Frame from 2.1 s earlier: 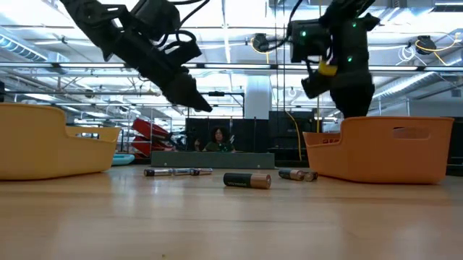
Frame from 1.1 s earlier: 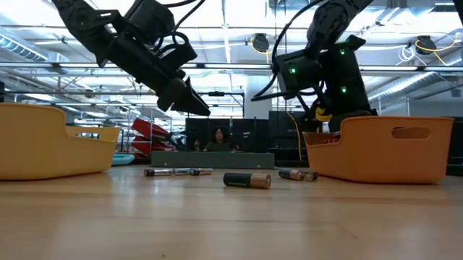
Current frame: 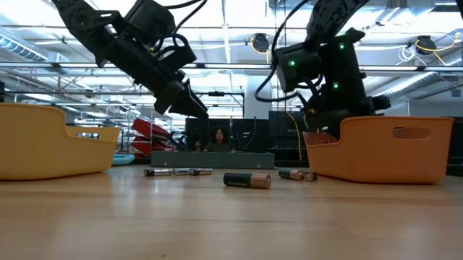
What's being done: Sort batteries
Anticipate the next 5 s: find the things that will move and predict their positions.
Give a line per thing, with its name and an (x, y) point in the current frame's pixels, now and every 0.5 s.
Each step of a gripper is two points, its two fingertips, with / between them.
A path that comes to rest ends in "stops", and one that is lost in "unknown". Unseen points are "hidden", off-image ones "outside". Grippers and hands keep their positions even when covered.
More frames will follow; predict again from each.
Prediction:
thin silver battery: hidden hidden hidden hidden hidden hidden hidden hidden (260, 84) (241, 66) (240, 62)
robot's left gripper: (207, 110)/(208, 115) (214, 104)/(213, 108) (218, 99)/(217, 101) (221, 109)/(218, 111) (222, 108)/(219, 110) (221, 110)/(219, 111) (221, 110)/(218, 111) (224, 104)/(222, 105) (238, 63)/(238, 57) (240, 60)/(240, 52) (241, 53)/(241, 52)
robot's right gripper: (360, 164)/(372, 156) (353, 171)/(370, 164) (345, 174)/(366, 168) (335, 172)/(358, 167) (341, 164)/(354, 157) (343, 180)/(351, 175) (344, 179)/(345, 178) (329, 138)/(331, 137) (268, 97)/(269, 98) (246, 74)/(246, 75) (238, 65)/(241, 67)

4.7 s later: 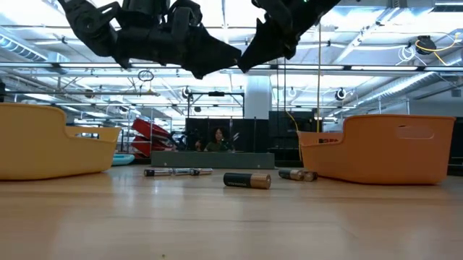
thin silver battery: (240, 64) (225, 64) (166, 77) hidden hidden hidden hidden hidden hidden hidden hidden
thin silver battery: (158, 173) (158, 173) (158, 173) (158, 173) (157, 172) (151, 171) (127, 170) (120, 170) stops
thin silver battery: (184, 172) (184, 172) (184, 172) (184, 172) (184, 172) (184, 172) (184, 172) (184, 172) (175, 156) (152, 116) hidden
robot's left gripper: (240, 59)/(240, 52) (239, 52)/(239, 51) (142, 81)/(141, 79) (84, 114)/(84, 110) (168, 107)/(169, 103) (162, 162)/(161, 163) (160, 174)/(160, 177) (169, 166)/(169, 167) (182, 172)/(184, 173) (164, 153)/(164, 153) (59, 118)/(57, 118)
robot's right gripper: (240, 66)/(240, 67) (241, 68)/(246, 72) (269, 95)/(273, 94) (266, 112)/(270, 109) (259, 107)/(263, 105) (259, 107)/(263, 105) (258, 107)/(263, 105) (258, 107)/(263, 105) (257, 105)/(262, 104) (253, 117)/(259, 115) (253, 118)/(258, 115)

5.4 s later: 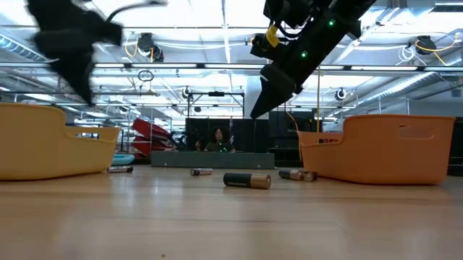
thin silver battery: (120, 170) (120, 170) (120, 170) (120, 170) (120, 170) (120, 170) (119, 131) hidden hidden hidden hidden
robot's left gripper: (89, 108)/(88, 109) (158, 122)/(160, 123) (134, 161)/(133, 162) (127, 163)/(125, 165) (127, 164)/(125, 165) (122, 181)/(119, 182) (153, 144)/(153, 144) (80, 111)/(76, 109) (165, 119)/(164, 117) (199, 154)/(200, 153) (195, 182)/(194, 184)

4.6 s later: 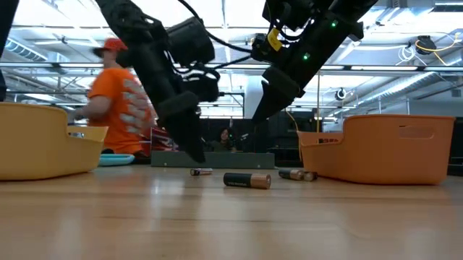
thin silver battery: (201, 172) (202, 172) (132, 106) hidden hidden hidden hidden hidden hidden hidden hidden
black and copper battery: (247, 181) (247, 181) (247, 181) (247, 181) (247, 181) (247, 181) (273, 150) (300, 119) (326, 89) hidden hidden
robot's left gripper: (200, 160)/(202, 161) (190, 183)/(189, 184) (132, 110)/(132, 110) (79, 123)/(77, 123) (178, 88)/(181, 86) (187, 81)/(190, 81) (190, 98)/(194, 102) (191, 97)/(195, 101) (188, 100)/(192, 104) stops
robot's right gripper: (252, 122)/(257, 120) (255, 125)/(259, 122) (258, 131)/(262, 128) (253, 128)/(258, 126) (245, 77)/(246, 86) (228, 130)/(234, 131) (246, 190)/(250, 182) (253, 189)/(253, 188) (312, 93)/(312, 92) (300, 103)/(304, 98) (284, 135)/(288, 136)

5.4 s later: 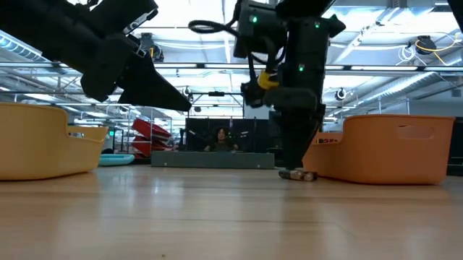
black and copper battery: (303, 175) (303, 175) (303, 175) (303, 175) (303, 175) (304, 175) (305, 148) (306, 108) hidden hidden hidden
robot's left gripper: (187, 102)/(191, 106) (187, 103)/(190, 107) (184, 107)/(187, 112) (181, 108)/(184, 112) (182, 108)/(185, 113) (181, 110)/(184, 115) (181, 111)/(183, 115) (179, 112)/(182, 116) (183, 114)/(186, 118) stops
robot's right gripper: (289, 169)/(293, 167) (292, 195)/(292, 192) (288, 113)/(288, 112) (357, 116)/(351, 108) (291, 132)/(289, 131) (301, 177)/(299, 173) (292, 180)/(292, 180) (330, 108)/(330, 108) (326, 115)/(326, 115) (319, 160)/(306, 156) (326, 182)/(310, 175)

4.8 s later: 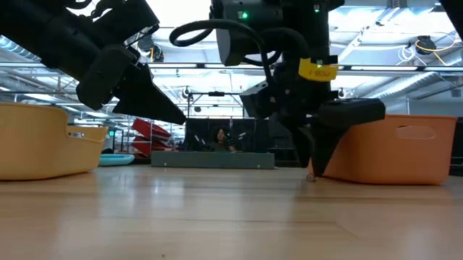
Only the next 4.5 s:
black and copper battery: (310, 177) (314, 178) (294, 97) hidden hidden hidden hidden hidden hidden hidden
robot's left gripper: (183, 115)/(185, 120) (183, 116)/(185, 120) (177, 101)/(180, 105) (128, 49)/(126, 46) (90, 56)/(83, 53) (112, 37)/(111, 36) (136, 45)/(136, 45) (121, 63)/(121, 63) (117, 76)/(117, 75) (117, 79)/(117, 79)
robot's right gripper: (321, 174)/(308, 168) (323, 194)/(315, 192) (288, 105)/(288, 105) (353, 116)/(350, 116) (326, 53)/(322, 62) (320, 42)/(320, 45) (329, 36)/(329, 36) (342, 55)/(342, 55) (341, 82)/(341, 82) (341, 88)/(341, 88)

